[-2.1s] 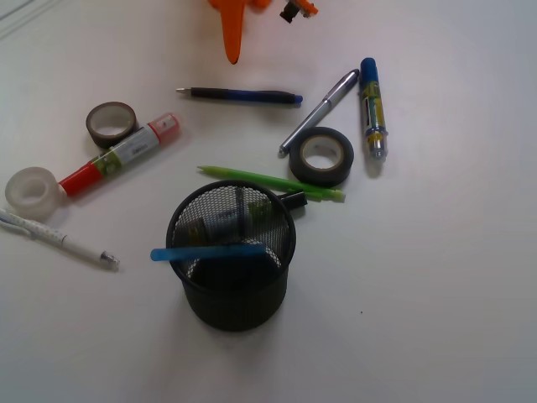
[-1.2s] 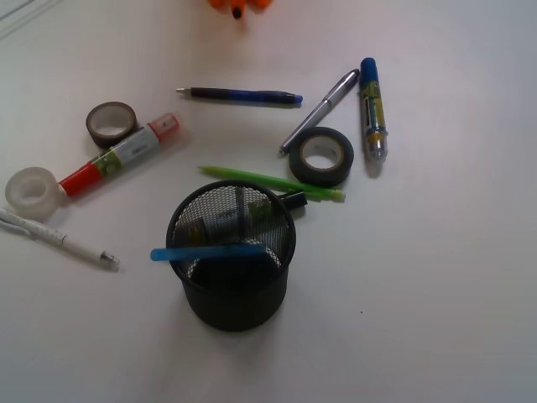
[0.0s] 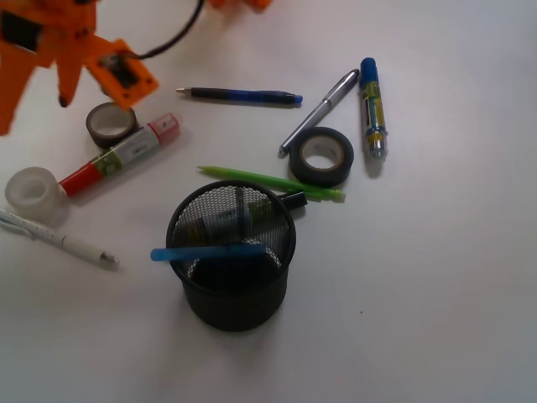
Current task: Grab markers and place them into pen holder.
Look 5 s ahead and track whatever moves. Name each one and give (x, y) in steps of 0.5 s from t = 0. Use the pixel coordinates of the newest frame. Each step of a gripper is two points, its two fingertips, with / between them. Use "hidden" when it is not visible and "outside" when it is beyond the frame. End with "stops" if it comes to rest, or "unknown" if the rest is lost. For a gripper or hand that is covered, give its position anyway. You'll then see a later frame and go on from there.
red-capped marker: (121, 154) (121, 154) (121, 155) (122, 157) (137, 156) (193, 132) (248, 108) (258, 178) (237, 217) (224, 232) (218, 245)
light blue pen: (209, 252) (209, 252) (209, 252) (209, 252) (209, 252) (209, 252) (209, 252) (209, 252) (204, 242) (209, 253) (214, 265)
orange robot gripper: (2, 134)/(64, 106) (62, 112)/(120, 120) (102, 141)/(151, 162) (90, 164)/(135, 190) (99, 172)/(133, 190) (160, 144)/(202, 151) (221, 116)/(271, 112) (231, 186)/(284, 183) (154, 244)/(252, 249) (146, 171)/(264, 184) (222, 123)/(322, 130)

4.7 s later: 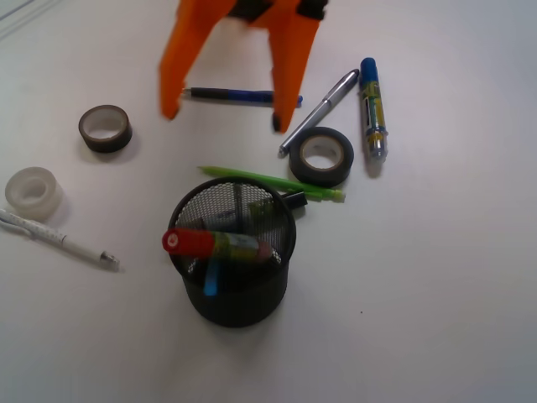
blue-capped marker: (373, 109) (373, 109) (373, 109) (368, 105) (358, 99) (357, 98) (357, 98) (356, 98) (355, 98) (369, 102) (370, 104)
black tape roll: (321, 156) (321, 156) (321, 156) (319, 156) (315, 156) stops
silver pen: (320, 112) (320, 112) (320, 112) (318, 111) (315, 110) (314, 109) (313, 109) (309, 108) (303, 107) stops
orange robot gripper: (169, 118)/(280, 132) (258, 126)/(349, 129) (347, 133)/(418, 125) (388, 137)/(449, 130) (360, 128)/(424, 134) (338, 100)/(398, 109) (326, 92)/(383, 101) (330, 123)/(386, 128) (335, 116)/(386, 117) (355, 127)/(396, 118) (358, 124)/(393, 115)

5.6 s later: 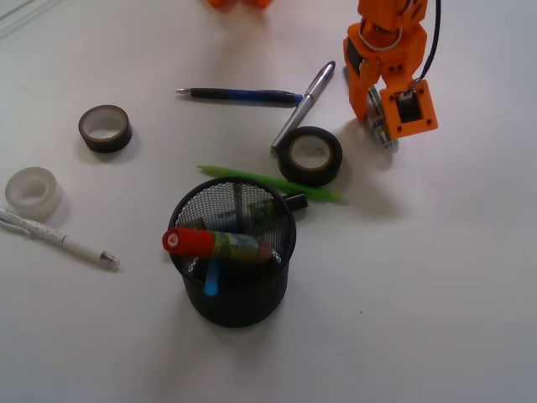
red-capped marker: (218, 245) (218, 245) (218, 245) (216, 245) (214, 244) (213, 234) stops
blue-capped marker: (371, 107) (329, 110) (286, 114) (261, 172) (241, 244) (233, 256) stops
black-capped marker: (243, 217) (243, 217) (243, 217) (243, 217) (243, 217) (243, 217) (236, 191) (227, 157) (228, 146) (230, 140) (235, 134)
brown tape roll: (106, 128) (106, 128) (106, 128) (106, 128) (106, 128) (106, 128) (100, 127) (94, 125) stops
black tape roll: (310, 156) (310, 156) (310, 156) (310, 156) (310, 156) (310, 156) (315, 138) (322, 115) (323, 111) stops
silver pen: (304, 107) (304, 107) (304, 107) (304, 107) (304, 107) (304, 107) (302, 99) (299, 89) stops
blue and black pen: (240, 96) (240, 96) (240, 96) (240, 96) (240, 96) (240, 96) (238, 92) (235, 88) (235, 87) (236, 86) (238, 83)
green mechanical pencil: (272, 184) (272, 184) (272, 184) (272, 184) (272, 184) (272, 184) (275, 162) (278, 136) (279, 130) stops
orange robot gripper: (362, 120)/(388, 112) (312, 128)/(350, 122) (263, 136)/(311, 132) (229, 162)/(296, 160) (198, 192)/(286, 192) (206, 109)/(286, 123) (204, 94)/(270, 100) (196, 102)/(249, 95) (199, 118)/(246, 105) (205, 135)/(248, 118) (215, 147)/(251, 128)

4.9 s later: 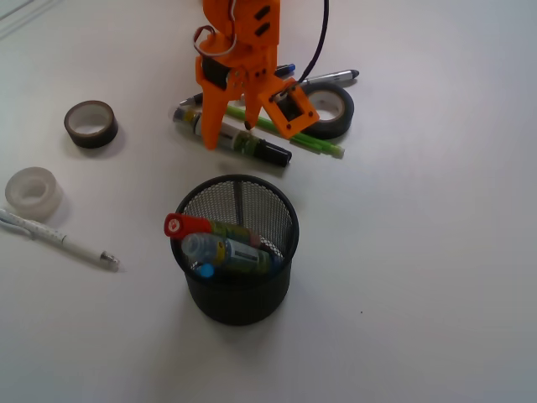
red-capped marker: (213, 232) (213, 232) (213, 232) (213, 232) (213, 232) (213, 232) (218, 251) stops
black-capped marker: (232, 136) (250, 125) (280, 97) (250, 92) (224, 164) (235, 189) (240, 222) (236, 218) stops
blue and black pen: (237, 86) (240, 71) stops
light blue pen: (205, 268) (205, 268) (205, 268) (205, 268) (205, 268) (203, 269) (228, 275) stops
orange robot gripper: (210, 149)/(249, 129) (237, 135)/(260, 121) (255, 108)/(292, 89) (228, 128)/(279, 117) (208, 192)/(255, 186) (190, 195)/(257, 184) (112, 123)/(243, 149) (222, 60)/(245, 60) (232, 57)/(235, 52) (225, 65)/(227, 60) (226, 68)/(227, 63)

